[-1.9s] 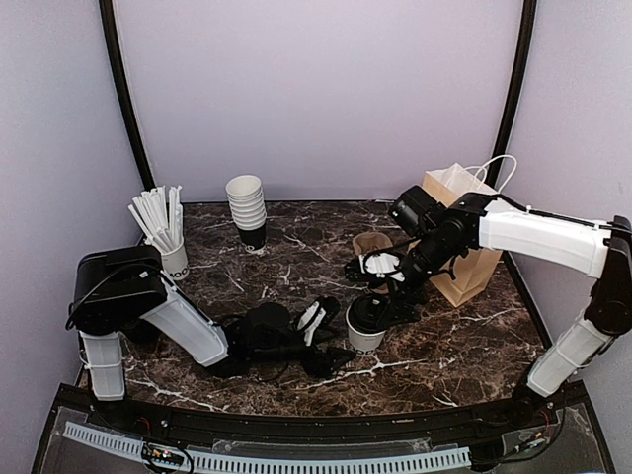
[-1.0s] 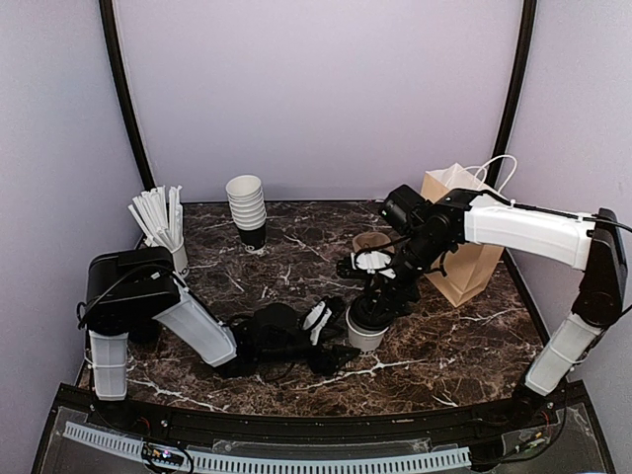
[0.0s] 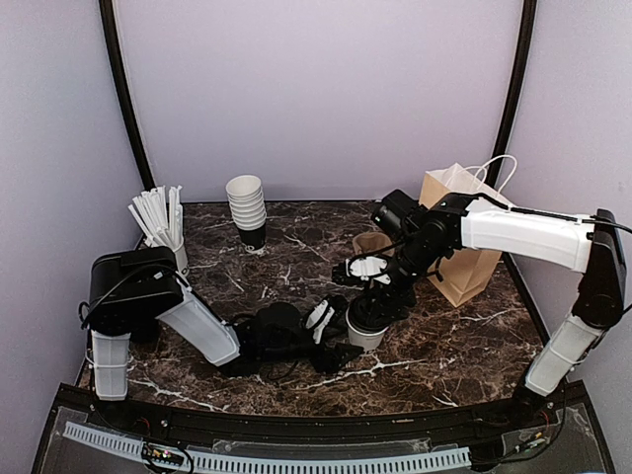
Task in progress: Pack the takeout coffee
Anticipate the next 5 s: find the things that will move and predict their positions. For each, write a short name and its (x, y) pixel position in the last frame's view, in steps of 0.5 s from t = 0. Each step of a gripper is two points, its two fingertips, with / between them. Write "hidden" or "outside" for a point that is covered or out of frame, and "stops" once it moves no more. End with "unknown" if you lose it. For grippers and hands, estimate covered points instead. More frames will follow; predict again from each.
robot's left gripper: (346, 330)/(362, 351) (346, 330)/(362, 351) (346, 330)/(362, 351) (346, 331)/(362, 351) (344, 331)/(359, 351) (328, 301)/(345, 316) (329, 301)/(341, 300) (334, 313)/(344, 310) (339, 312)/(349, 309) (340, 306)/(349, 304) (342, 304)/(350, 301)
robot's right gripper: (370, 325)/(367, 296) (370, 328)/(365, 298) (367, 329)/(363, 298) (364, 328)/(361, 299) (369, 325)/(365, 288) (396, 286)/(405, 261) (399, 305)/(405, 298) (393, 312)/(396, 310) (390, 318)/(393, 317) (386, 321)/(389, 324) (387, 318)/(390, 322)

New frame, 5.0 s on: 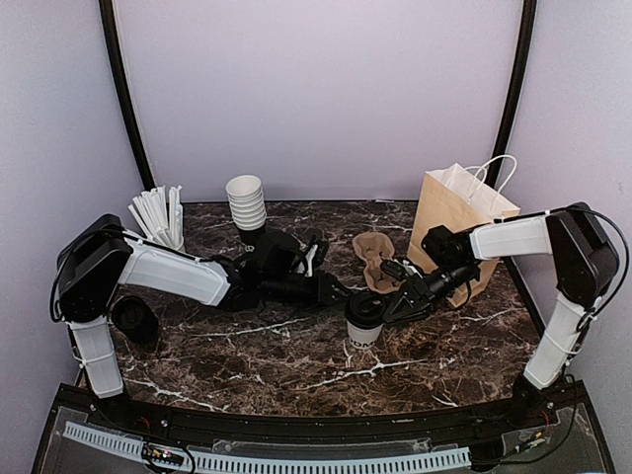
white coffee cup with black lid: (365, 320) (366, 319) (366, 319) (367, 318) (368, 317) (367, 315) (367, 312) (368, 307) stops
robot's left gripper: (342, 304)/(350, 301) (343, 295)/(354, 294) (340, 288)/(354, 289) (337, 313)/(351, 313) (344, 319)/(357, 319) (347, 320)/(358, 318) (344, 319)/(353, 316) (319, 303)/(332, 303) (307, 283)/(323, 284) (332, 279)/(343, 276) (346, 276)/(355, 271)
robot's right gripper: (387, 318)/(390, 322) (392, 305)/(394, 306) (392, 302)/(395, 302) (390, 297)/(393, 298) (390, 298)/(393, 299) (388, 299)/(392, 302) (388, 297)/(393, 299) (390, 303)/(394, 303) (398, 293)/(403, 290) (394, 293)/(399, 291) (391, 295)/(396, 294)

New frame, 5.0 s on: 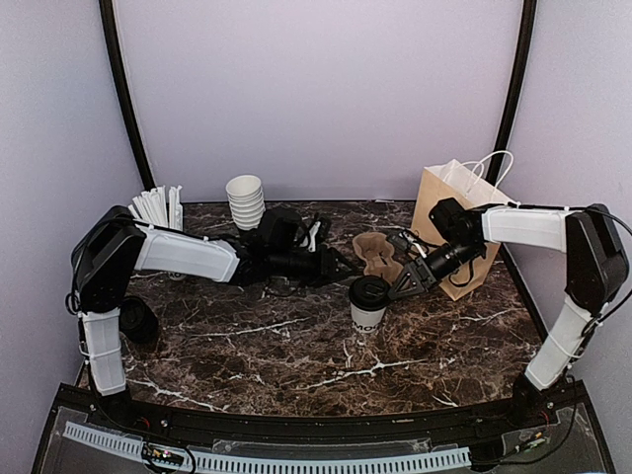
robot's left gripper: (346, 276)/(356, 272) (349, 282)/(357, 277) (348, 283)/(355, 280) (345, 284)/(351, 281) (338, 282)/(345, 279) (339, 288)/(347, 285) (343, 285)/(348, 282) (343, 285)/(346, 284) (338, 265)/(351, 264) (345, 273)/(366, 286) (343, 276)/(371, 300)
robot's right gripper: (391, 295)/(396, 294) (390, 297)/(395, 297) (388, 300)/(394, 301) (386, 296)/(393, 296) (385, 297)/(391, 295) (383, 301)/(388, 301) (381, 303)/(386, 306) (382, 302)/(387, 303) (383, 269)/(388, 264) (387, 275)/(392, 267) (391, 271)/(397, 259)

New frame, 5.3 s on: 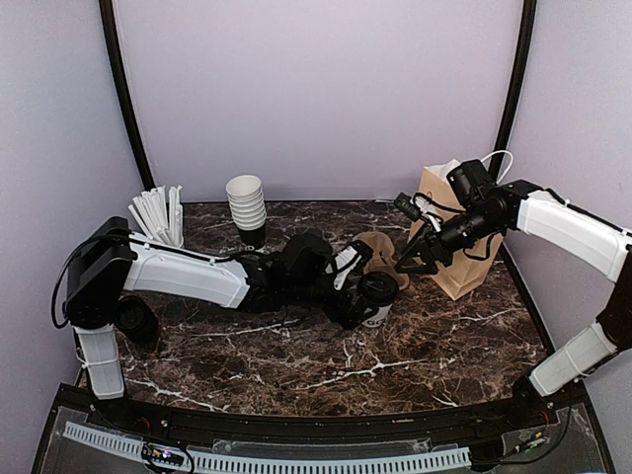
white coffee cup with black lid: (375, 299) (378, 298) (368, 290) (326, 271) (281, 250) stops
brown pulp cup carrier: (379, 262) (379, 262) (379, 262) (379, 262) (379, 262) (379, 262) (379, 262) (379, 262) (379, 262) (378, 264) (354, 300)
robot's left gripper: (351, 286)/(377, 312) (367, 286)/(392, 311) (369, 280)/(392, 304) (307, 256)/(335, 274) (261, 242)/(291, 250) (260, 246)/(292, 253) (247, 222)/(281, 228) (281, 229)/(311, 240) (261, 257)/(296, 268) (267, 255)/(296, 265) (267, 259)/(294, 269)
robot's right gripper: (397, 269)/(404, 255) (398, 272)/(405, 258) (401, 272)/(408, 257) (403, 269)/(410, 254) (405, 266)/(413, 251) (406, 261)/(414, 246) (420, 218)/(431, 205) (415, 235)/(420, 228) (393, 271)/(394, 271) (373, 288)/(374, 287) (360, 321)/(360, 319)

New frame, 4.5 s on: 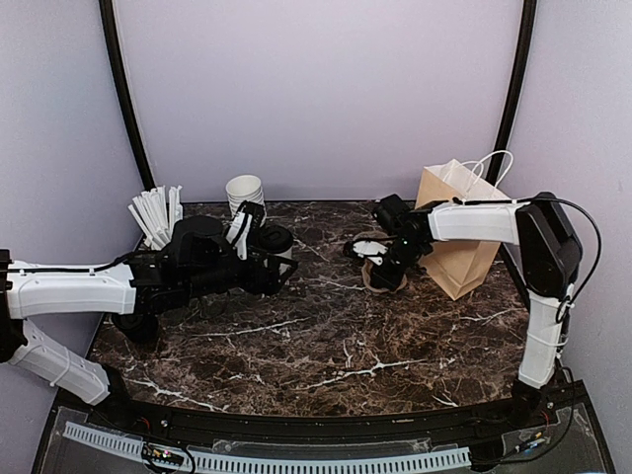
brown pulp cup carrier: (379, 262) (356, 298) (351, 334) (363, 341) stops
robot's left gripper: (267, 255)/(296, 265) (267, 259)/(295, 269) (271, 265)/(293, 278) (297, 284)/(308, 302) (308, 294)/(322, 307) (356, 316)/(373, 331) (360, 324)/(375, 337) (359, 335)/(370, 346) (362, 335)/(371, 344) stops
robot's right gripper: (374, 286)/(375, 285) (360, 317)/(360, 315) (384, 357)/(383, 354) (397, 338)/(397, 333) (385, 319)/(386, 310) (421, 256)/(427, 244) (425, 246)/(432, 234) (424, 246)/(431, 233) (424, 245)/(431, 233) (427, 227)/(434, 215) (445, 200)/(454, 189)

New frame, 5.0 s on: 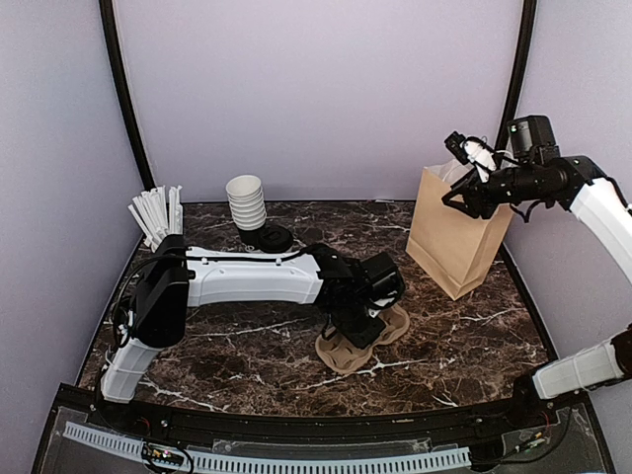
brown pulp cup carrier: (362, 338) (352, 321) (346, 309) (338, 284) (321, 229) (330, 189) (380, 198) (410, 214) (421, 235) (416, 247) (409, 246)
brown paper bag with white handles: (459, 228) (459, 228) (459, 228) (455, 227) (427, 258) (400, 292) (395, 299) (393, 288) (394, 280) (392, 280) (390, 278)
robot's left gripper: (361, 335)/(367, 341) (350, 322)/(357, 328) (345, 304)/(351, 309) (340, 290)/(346, 295) (310, 221)/(317, 227) (316, 181)/(321, 190) (382, 213)/(385, 223) (403, 223)/(405, 235) (417, 244)/(418, 256) (409, 257)/(410, 268) (401, 248)/(403, 258)
robot's right gripper: (445, 200)/(454, 189) (502, 167)/(516, 162) (489, 182)/(502, 179) (484, 187)/(484, 187) (445, 198)/(445, 198) (409, 248)/(409, 248) (405, 249)/(404, 249) (404, 241)/(404, 240) (405, 237)/(405, 237) (406, 244)/(407, 232) (422, 232)/(425, 212)

